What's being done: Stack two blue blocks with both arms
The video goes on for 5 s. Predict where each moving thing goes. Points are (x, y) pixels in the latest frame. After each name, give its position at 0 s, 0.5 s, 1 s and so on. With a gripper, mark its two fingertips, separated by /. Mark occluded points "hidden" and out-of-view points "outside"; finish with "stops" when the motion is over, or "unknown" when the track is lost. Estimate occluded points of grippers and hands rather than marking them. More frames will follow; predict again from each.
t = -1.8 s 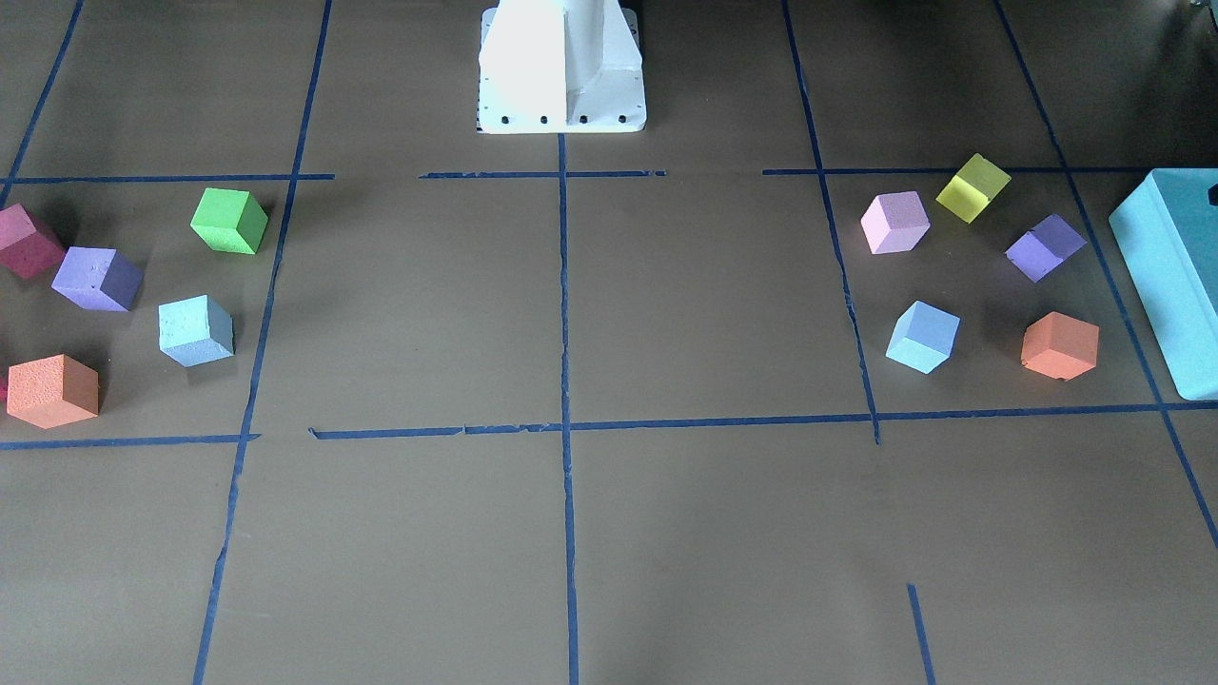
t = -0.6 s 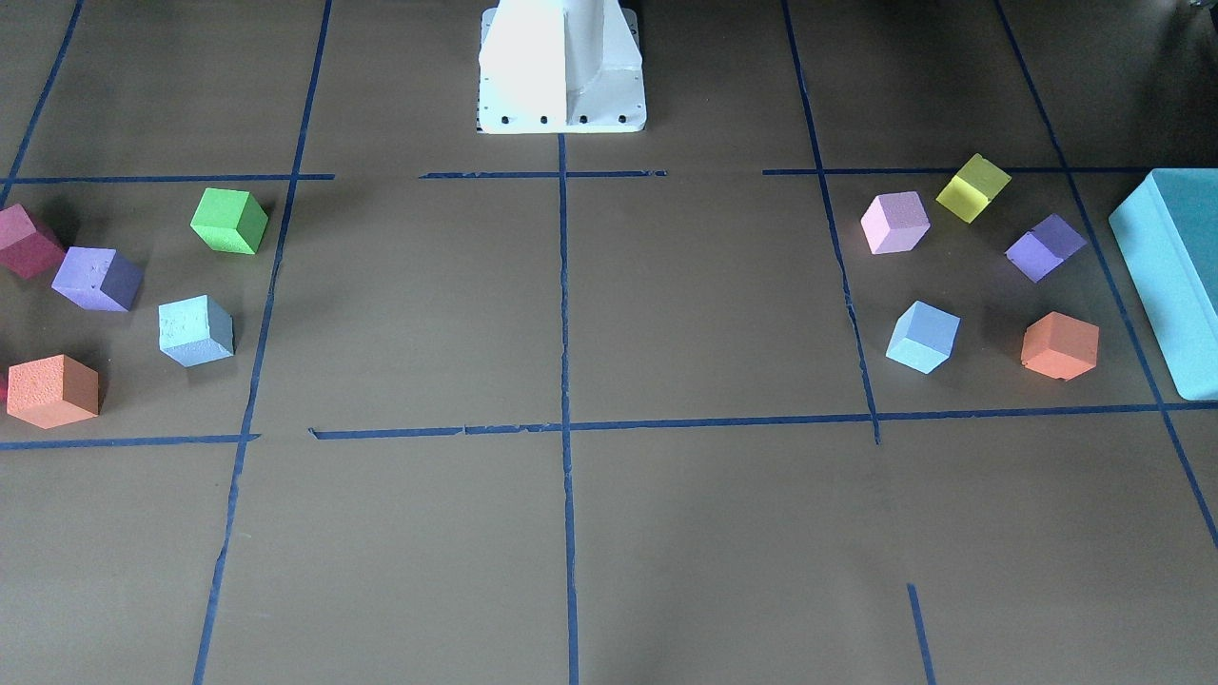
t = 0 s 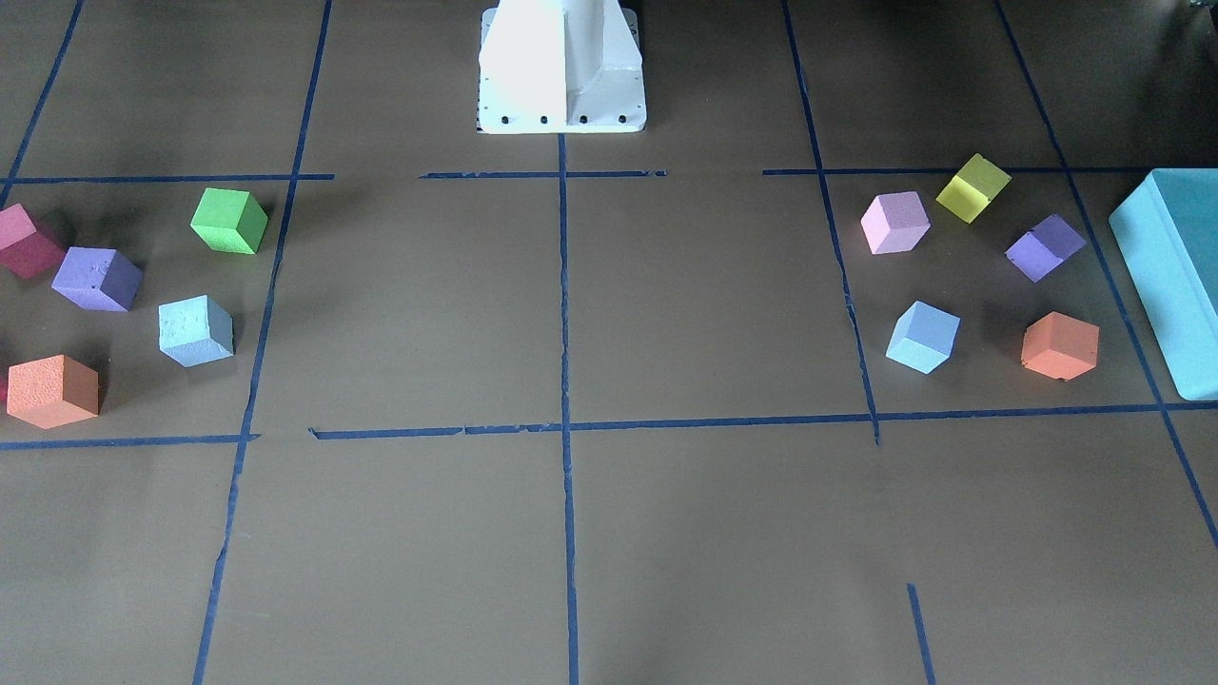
light blue block: (196, 331) (196, 331) (196, 331) (196, 331) (201, 330) (235, 329) (342, 327) (449, 325) (537, 323) (550, 318) (563, 313)
robot's left gripper: outside outside outside outside/(1216, 179) outside/(1212, 177) outside/(1210, 177) outside/(1212, 182) outside/(1214, 191) outside/(1215, 193) outside/(1212, 192) outside/(1171, 204)
robot's right gripper: (17, 275)/outside (156, 317)/(80, 330) (219, 329)/(147, 344) (230, 333)/(160, 347) (233, 331)/(177, 342) (263, 328)/(224, 337) (439, 323)/(401, 326) (545, 332)/(507, 331) (573, 324)/(536, 323) (586, 320)/(550, 319) (609, 300)/(546, 300)

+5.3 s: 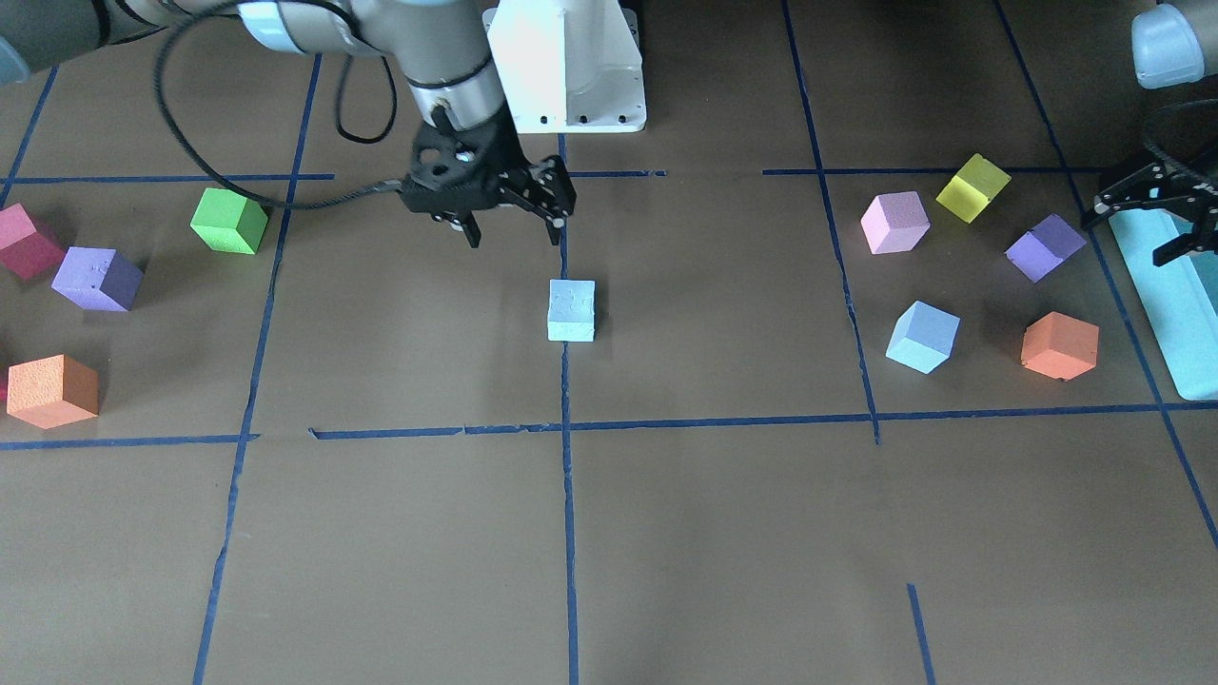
light blue block: (923, 337) (923, 337) (923, 337) (923, 337) (923, 337) (922, 337) (920, 337) (857, 323) (786, 308) (717, 301) (648, 296)
robot's left gripper: (1175, 255)/(1105, 223) (1041, 306)/(970, 271) (1006, 334)/(938, 299) (990, 360)/(924, 328) (968, 354)/(905, 324) (962, 352)/(901, 322) (952, 351)/(899, 325) (913, 341)/(875, 323) (769, 301)/(728, 289) (634, 249)/(593, 242) (597, 273)/(557, 267)
robot's right gripper: (561, 245)/(487, 248) (408, 216)/(333, 215) (373, 225)/(298, 222) (369, 236)/(295, 232) (369, 239)/(294, 235) (372, 239)/(298, 235) (374, 241)/(299, 236) (375, 238)/(301, 233) (354, 232)/(279, 227) (335, 238)/(259, 233) (325, 238)/(249, 232)

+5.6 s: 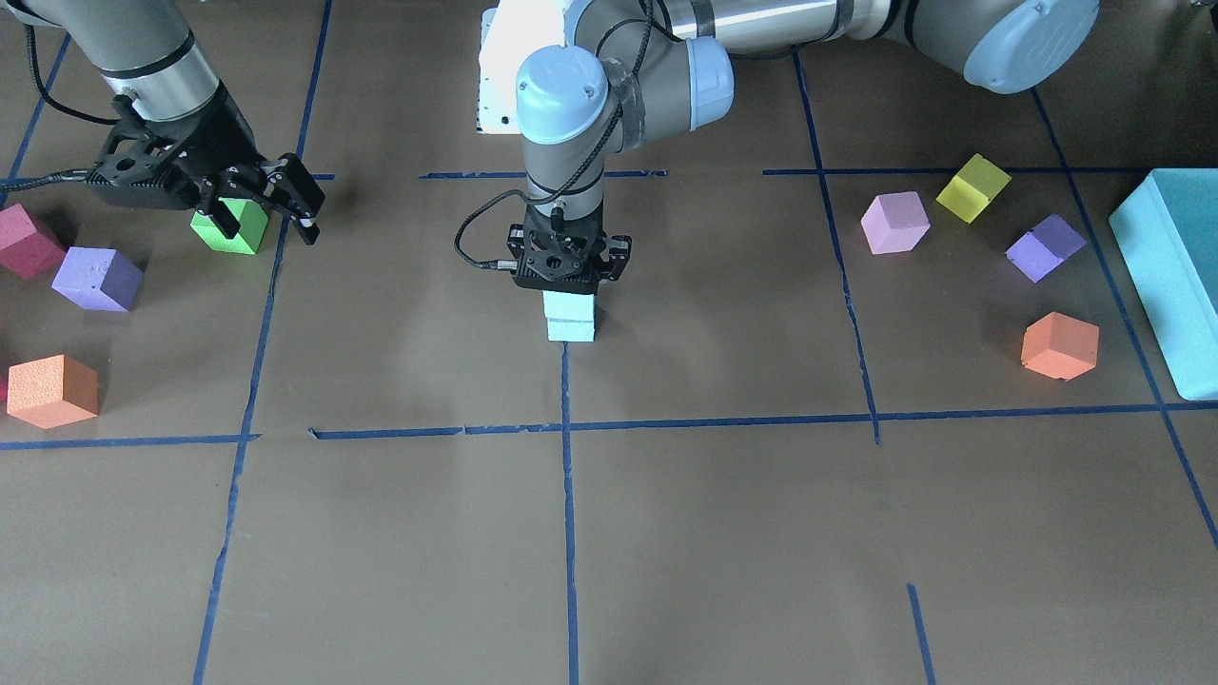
robot's left gripper: (592, 293)/(552, 289) (592, 295)/(552, 291) (606, 290)/(537, 283) (638, 246)/(560, 238) (844, 245)/(759, 227) (1148, 280)/(1058, 250) outside outside outside outside outside
robot's right gripper: (312, 239)/(239, 235) (309, 241)/(237, 238) (310, 245)/(238, 242) (305, 247)/(233, 243) (220, 247)/(145, 246) (3, 258)/outside outside outside stops

